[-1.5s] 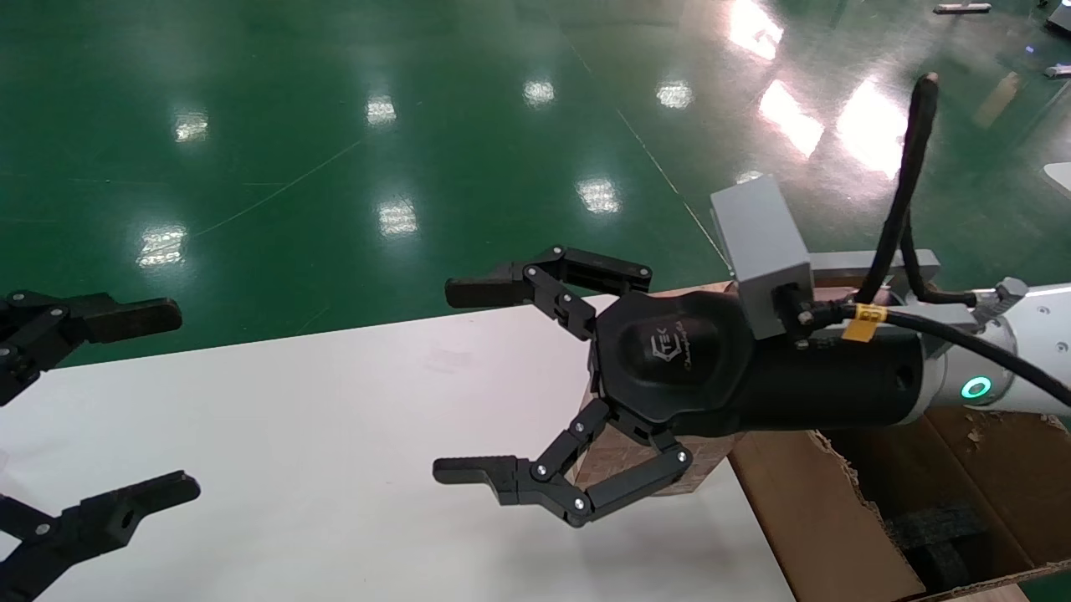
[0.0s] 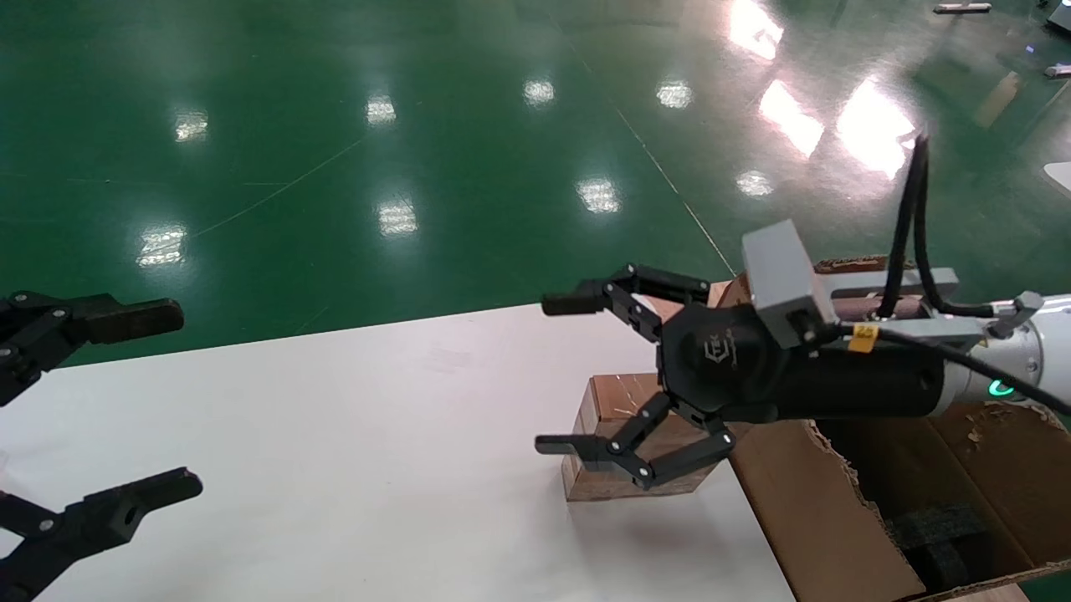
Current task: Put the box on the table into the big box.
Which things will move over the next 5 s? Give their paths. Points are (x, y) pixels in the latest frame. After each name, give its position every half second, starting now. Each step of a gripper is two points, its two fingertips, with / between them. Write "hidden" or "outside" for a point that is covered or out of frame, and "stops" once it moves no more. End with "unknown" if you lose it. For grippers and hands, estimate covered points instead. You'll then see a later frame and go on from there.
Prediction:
small brown cardboard box: (654, 435) (654, 435) (654, 435) (654, 435) (654, 435) (654, 435) (654, 435) (654, 436) (655, 440) (684, 422) (816, 327)
left gripper: (179, 314)/(197, 483) (193, 334)/(207, 452) (208, 354)/(217, 420) (219, 370)/(224, 394) (218, 371)/(223, 391) (218, 370)/(223, 391) (219, 366)/(225, 395) (214, 351)/(224, 415) (197, 327)/(214, 456) (180, 316)/(200, 481) (179, 315)/(198, 484)
right gripper: (544, 304)/(537, 445) (593, 322)/(586, 445) (642, 339)/(635, 446) (681, 354)/(674, 447) (680, 357)/(671, 449) (679, 361)/(669, 451) (678, 363)/(669, 454) (675, 368)/(666, 451) (669, 377)/(659, 441) (701, 365)/(683, 409) (858, 265)/(837, 297)

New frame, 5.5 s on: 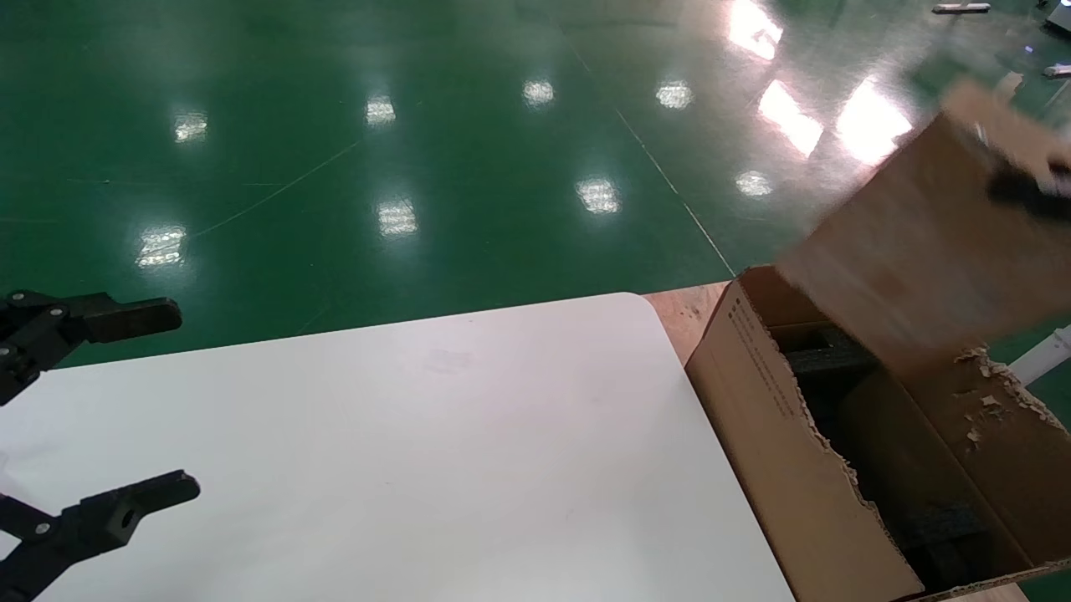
small brown cardboard box: (947, 232) (956, 294) (942, 381) (978, 372) (1000, 364) (1006, 363) (1006, 363) (1006, 378) (984, 391) (977, 402) (971, 411)
right gripper: (1016, 166)/(991, 186) (1011, 236)/(987, 249) (982, 318)/(957, 331) (1031, 313)/(1007, 325) (1062, 309)/(1039, 320) (1069, 308)/(1046, 319) (1069, 308)/(1046, 319) (1058, 326)/(1034, 338) (1034, 338)/(1009, 350) (1030, 347)/(1004, 359) (1022, 354)/(995, 366)

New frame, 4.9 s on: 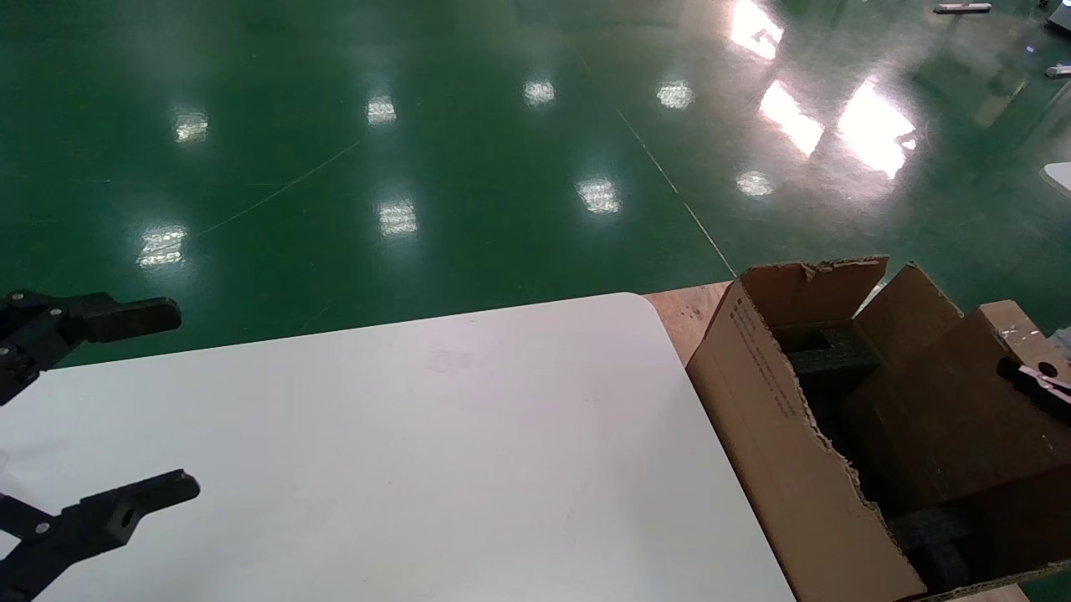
small brown cardboard box: (972, 411) (966, 411) (962, 420) (957, 433) (949, 431) (940, 429) (904, 447) (882, 460) stops
right gripper: (1026, 355)/(999, 366) (1006, 353)/(979, 363) (994, 363)/(967, 373) (991, 380)/(964, 390) (999, 391)/(962, 400) (1007, 402)/(960, 411) (1020, 409)/(956, 417) (999, 351)/(929, 366) (925, 281)/(864, 313) (832, 230)/(784, 284) (740, 179)/(705, 254)

